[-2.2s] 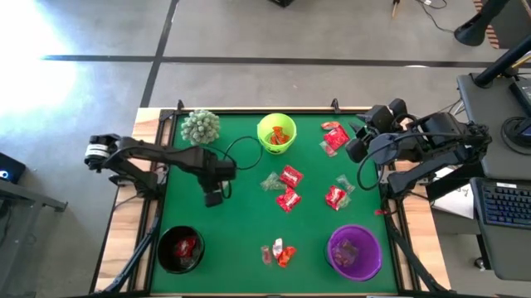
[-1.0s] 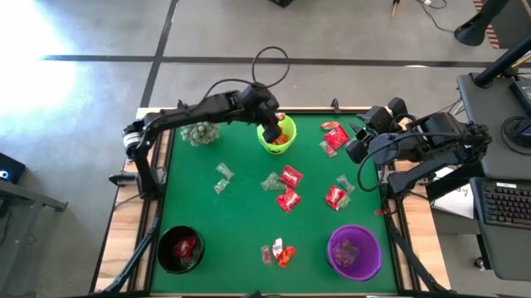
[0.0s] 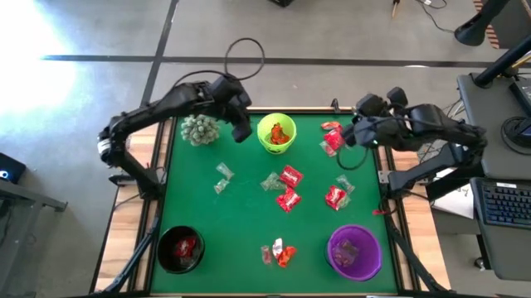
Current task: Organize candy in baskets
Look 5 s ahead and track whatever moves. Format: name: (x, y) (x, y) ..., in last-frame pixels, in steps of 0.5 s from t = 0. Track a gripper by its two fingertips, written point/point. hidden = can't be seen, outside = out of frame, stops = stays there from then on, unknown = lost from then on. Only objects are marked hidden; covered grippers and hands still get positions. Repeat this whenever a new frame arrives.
robot's left gripper: (248, 115)/(251, 122) (227, 114)/(230, 122) (218, 114)/(220, 122) (217, 115)/(219, 123) (216, 116)/(218, 124) (214, 118)/(217, 126) stops
robot's right gripper: (352, 108)/(358, 103) (343, 102)/(349, 98) (331, 117)/(338, 112) (331, 138)/(337, 135) (326, 146)/(331, 142) (326, 151)/(331, 148) (328, 150)/(329, 150) (338, 144)/(338, 144) (344, 151)/(344, 151) (347, 188)/(347, 188) (351, 231)/(351, 231)

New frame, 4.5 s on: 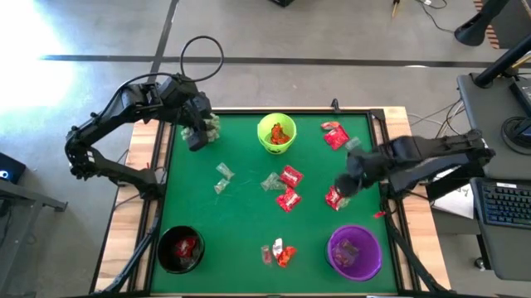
robot's left gripper: (213, 119)/(215, 127) (213, 119)/(215, 127) (212, 119)/(214, 128) (212, 120)/(214, 128) (209, 125)/(212, 132) (217, 134)/(220, 141) (224, 133)/(226, 140) (225, 127)/(226, 135) stops
robot's right gripper: (347, 188)/(347, 188) (351, 231)/(351, 231) (364, 253)/(364, 253) (358, 257)/(359, 255) (360, 258)/(362, 252) (336, 209)/(339, 206) (329, 172)/(332, 169) (338, 157)/(344, 154) (343, 176)/(350, 172) (343, 183)/(350, 179) (346, 186)/(352, 183)

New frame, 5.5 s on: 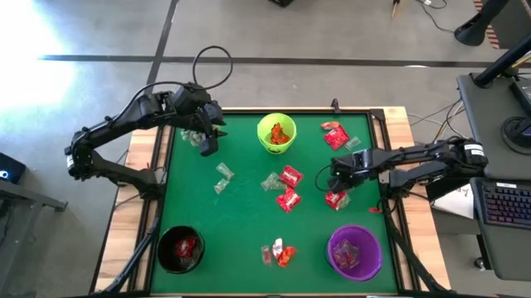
pale candy in clear wrapper: (346, 185) hidden hidden (353, 217) (352, 233) (349, 237) (345, 244) stops
robot's left gripper: (226, 126)/(227, 134) (224, 127)/(225, 135) (224, 127)/(226, 135) (224, 127)/(226, 134) (225, 130)/(228, 138) (220, 130)/(222, 137) (216, 133)/(219, 139) (223, 138)/(226, 144) (231, 143)/(233, 150) (234, 148)/(236, 154) (246, 167)/(251, 172)
robot's right gripper: (345, 184)/(346, 184) (338, 178)/(339, 178) (342, 193)/(342, 193) (363, 230)/(363, 230) (359, 241)/(359, 241) (358, 244)/(359, 242) (357, 246)/(360, 238) (335, 219)/(340, 210) (323, 180)/(330, 174) (322, 164)/(330, 159) (325, 170)/(329, 162)

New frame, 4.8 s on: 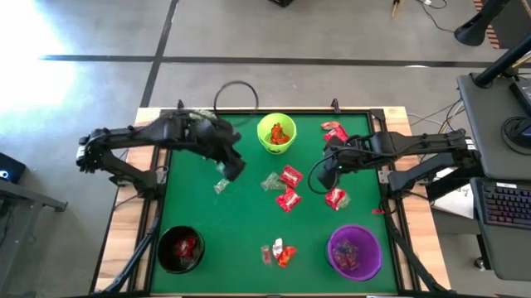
robot's left gripper: (241, 158)/(245, 164) (256, 190)/(262, 194) (268, 224)/(274, 227) (272, 238)/(279, 241) (278, 245)/(285, 247) (277, 247)/(284, 250) (274, 245)/(278, 247) (275, 246)/(275, 246) (278, 245)/(278, 245) (277, 221)/(277, 221) (275, 179)/(275, 179)

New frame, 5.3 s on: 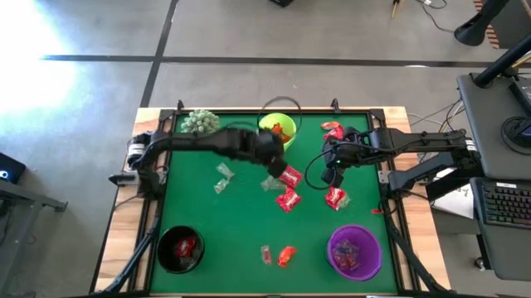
robot's left gripper: (271, 154)/(271, 154) (268, 123)/(268, 123) (267, 119)/(269, 123) (261, 127)/(263, 132) (242, 124)/(243, 129) (232, 125)/(233, 130) (229, 127)/(230, 132) (230, 127)/(231, 133) (228, 129)/(229, 134) stops
robot's right gripper: (326, 162)/(330, 155) (326, 161)/(330, 155) (322, 161)/(327, 155) (305, 163)/(309, 158) (292, 172)/(297, 165) (290, 177)/(295, 170) (291, 181)/(295, 174) (294, 182)/(296, 178) (295, 177)/(295, 177) (293, 172)/(296, 168) (285, 179)/(290, 172)

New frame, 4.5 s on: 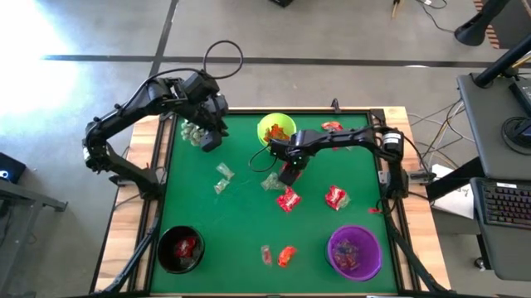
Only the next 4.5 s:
robot's left gripper: (227, 130)/(228, 135) (226, 130)/(227, 136) (226, 131)/(226, 136) (225, 132)/(225, 137) (224, 132)/(224, 138) (223, 133)/(223, 138) (221, 134)/(221, 140) stops
robot's right gripper: (293, 172)/(296, 168) (285, 179)/(290, 172) (284, 177)/(288, 170) (284, 173)/(288, 165) (285, 179)/(290, 171) (290, 184)/(294, 177) (290, 180)/(290, 180) (289, 172)/(290, 171) (291, 169)/(295, 164) (287, 165)/(291, 161)

